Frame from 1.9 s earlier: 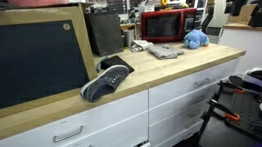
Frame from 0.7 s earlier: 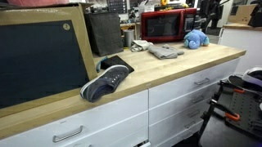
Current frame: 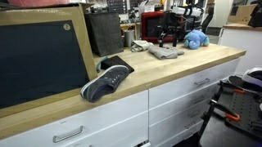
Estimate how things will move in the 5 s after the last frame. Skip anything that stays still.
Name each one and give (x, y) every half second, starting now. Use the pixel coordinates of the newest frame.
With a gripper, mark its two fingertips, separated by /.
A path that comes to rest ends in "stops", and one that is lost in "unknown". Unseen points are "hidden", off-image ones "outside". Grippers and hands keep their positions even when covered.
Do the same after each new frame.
gripper: (174, 47)/(162, 47) (160, 47)/(148, 47) (161, 44)/(150, 45) (161, 43)/(150, 45) (171, 43)/(161, 45) (171, 46)/(162, 47) (171, 45)/(162, 46) (174, 46)/(166, 46) (171, 46)/(163, 45) (170, 48)/(162, 48) (169, 49)/(162, 48)

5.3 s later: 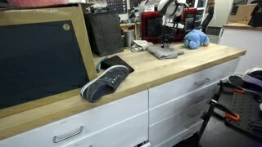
grey cloth: (165, 52) (165, 52) (165, 52) (165, 52) (165, 52) (165, 51) (165, 50) (165, 48) (166, 47) (169, 45) (175, 43)
gripper: (167, 49)/(163, 49) (167, 46)/(165, 46) (167, 43)/(167, 43) (169, 44)/(165, 44) (167, 48)/(163, 48) (165, 48)/(164, 48) (165, 43)/(164, 43) (166, 38)/(165, 38) (167, 36)/(166, 36) (173, 30)/(172, 29) (186, 28)/(186, 28)

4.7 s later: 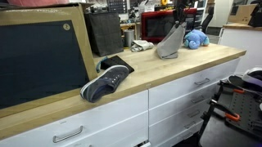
grey cloth: (171, 44) (179, 43) (187, 43) (192, 49) (192, 53) (192, 53) (192, 53) (192, 53) (192, 53) (192, 53) (190, 52)
gripper: (178, 28)/(178, 28) (194, 27)/(194, 27) (206, 24)/(206, 24) (213, 24)/(215, 22) (209, 26)/(211, 22) (188, 42)/(183, 42) (183, 48)/(177, 48) (185, 44)/(178, 45) (186, 47)/(180, 47) (183, 50)/(181, 50) (181, 46)/(180, 46)

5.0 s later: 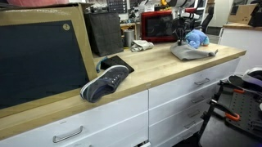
grey cloth: (190, 52) (182, 51) (177, 50) (168, 52) (157, 53) (154, 55) stops
gripper: (181, 46)/(180, 46) (172, 42)/(172, 42) (168, 40)/(168, 40) (156, 42)/(155, 42) (145, 41)/(143, 41) (151, 37)/(143, 36) (164, 41)/(154, 41) (166, 46)/(156, 46) (168, 52)/(160, 52) (166, 51)/(164, 51) (168, 46)/(167, 46)

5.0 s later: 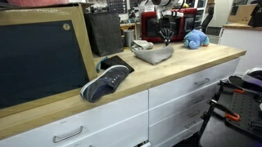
grey cloth: (155, 55) (165, 51) (184, 49) (183, 43) (165, 37) (155, 37) (155, 41) (154, 43) (154, 43) (154, 39) (158, 40)
gripper: (168, 46)/(167, 46) (182, 34)/(182, 34) (201, 27)/(201, 27) (187, 18)/(187, 18) (164, 5)/(164, 5) outside outside (160, 12)/(160, 12) (158, 13)/(158, 13) (156, 8)/(156, 8) outside

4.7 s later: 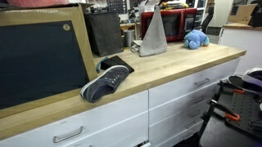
grey cloth: (154, 38) (161, 42) (167, 47) (173, 51) stops
gripper: (158, 5)/(158, 5) outside outside (181, 11)/(174, 5) (176, 27)/(169, 25) (181, 40)/(174, 40) (182, 45)/(175, 45) (178, 47)/(171, 47) (174, 46)/(167, 46) (175, 46)/(168, 47) (180, 47)/(172, 48)

